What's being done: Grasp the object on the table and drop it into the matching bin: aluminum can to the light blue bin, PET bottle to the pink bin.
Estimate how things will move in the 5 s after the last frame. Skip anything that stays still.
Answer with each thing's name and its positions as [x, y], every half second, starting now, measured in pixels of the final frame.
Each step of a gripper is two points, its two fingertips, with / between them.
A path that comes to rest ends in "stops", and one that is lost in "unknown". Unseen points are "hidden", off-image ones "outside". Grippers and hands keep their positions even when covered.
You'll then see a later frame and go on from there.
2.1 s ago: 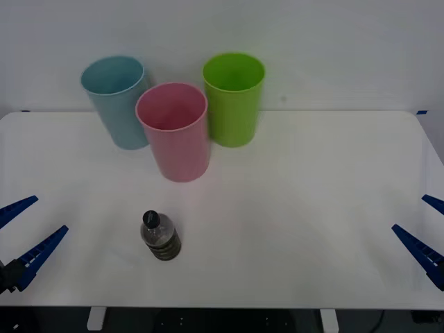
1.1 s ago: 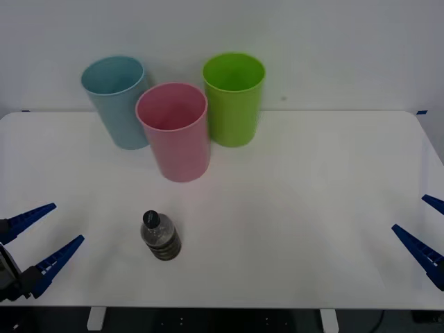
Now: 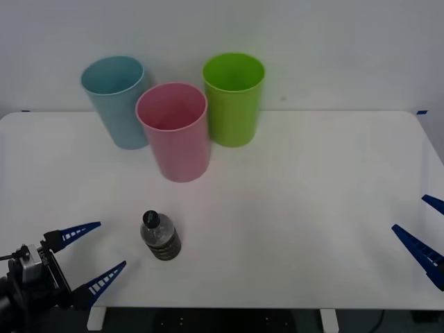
PET bottle with black cap: [161, 237] [161, 237] [161, 237] [161, 237] [161, 237] [161, 237] [156, 236] [143, 225] [122, 200] [101, 172] [79, 129]
robot's left gripper: [121, 260]/[98, 225] [143, 254]/[121, 219] [159, 255]/[138, 220] [173, 252]/[152, 217] [182, 250]/[160, 215] [178, 242]/[164, 220] [171, 232]/[166, 225] [157, 223]/[152, 215] [136, 202]/[131, 195] [117, 167]/[113, 162] [95, 121]/[90, 118]

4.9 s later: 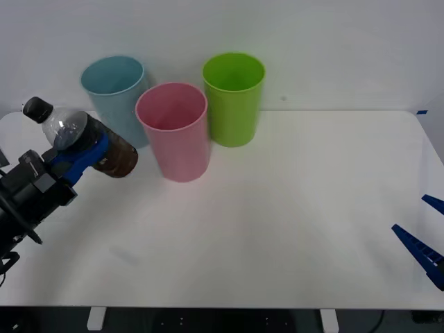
PET bottle with black cap: [85, 140] [63, 98] [84, 83] [109, 69] [133, 61] [149, 59] [157, 77] [172, 118] [182, 140] stops
robot's left gripper: [103, 133]/[98, 129] [79, 89]/[74, 87] [92, 71]/[85, 69] [119, 61]/[112, 59] [147, 58]/[140, 56] [163, 55]/[156, 53] [166, 56]/[154, 52] [174, 57]/[140, 48] [152, 64]/[121, 55] [114, 87]/[85, 76] [77, 122]/[48, 108]

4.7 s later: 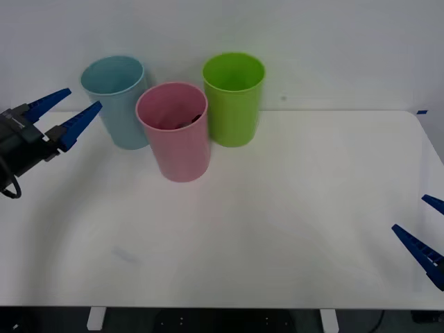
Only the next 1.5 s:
robot's left gripper: [95, 103]/[67, 91] [63, 142]/[31, 124] [33, 183]/[2, 158] [23, 224]/outside

